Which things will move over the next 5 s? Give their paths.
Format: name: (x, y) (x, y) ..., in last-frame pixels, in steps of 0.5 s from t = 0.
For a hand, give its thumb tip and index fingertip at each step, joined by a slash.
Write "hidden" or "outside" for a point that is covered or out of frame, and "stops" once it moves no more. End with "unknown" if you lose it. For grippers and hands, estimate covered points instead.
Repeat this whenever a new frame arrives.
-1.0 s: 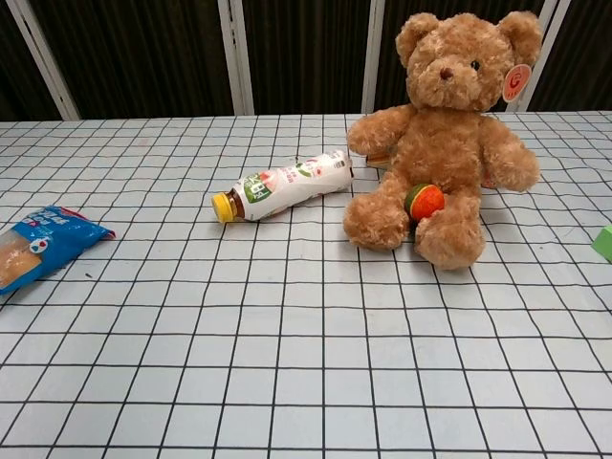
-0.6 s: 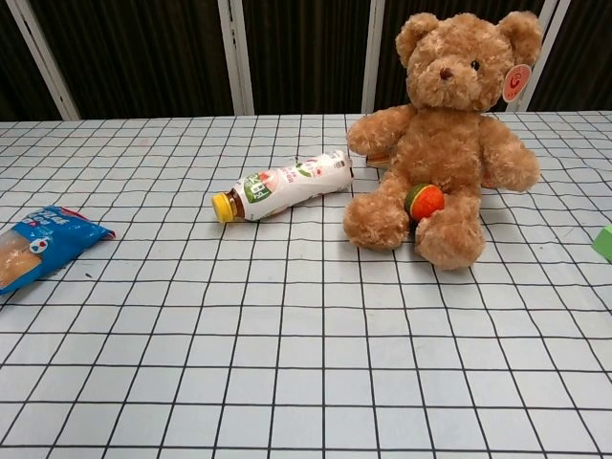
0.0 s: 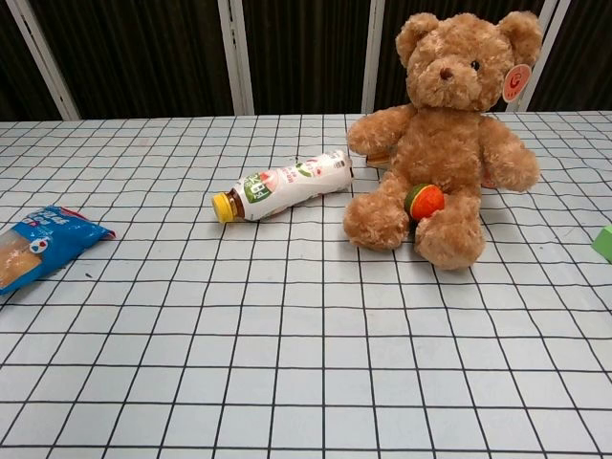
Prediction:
robot hand: outside outside (570, 175)/(578, 128) (516, 182)/(527, 146) (498, 176)/(520, 142) (497, 178)/(523, 148) (498, 175)/(525, 143) (498, 172)/(524, 141) stops

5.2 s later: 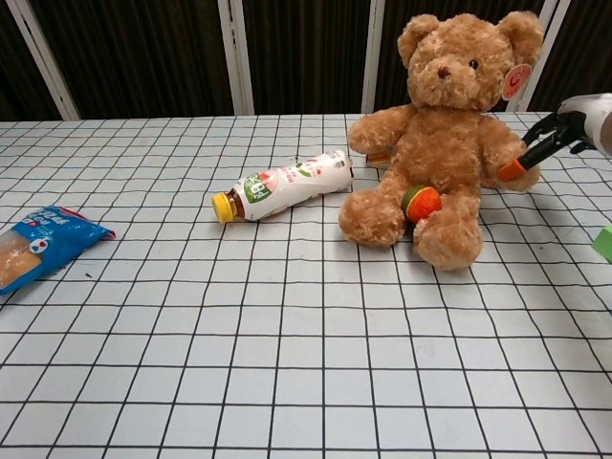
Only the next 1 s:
robot hand: (499, 175)/(522, 142) (570, 193)/(588, 142) outside

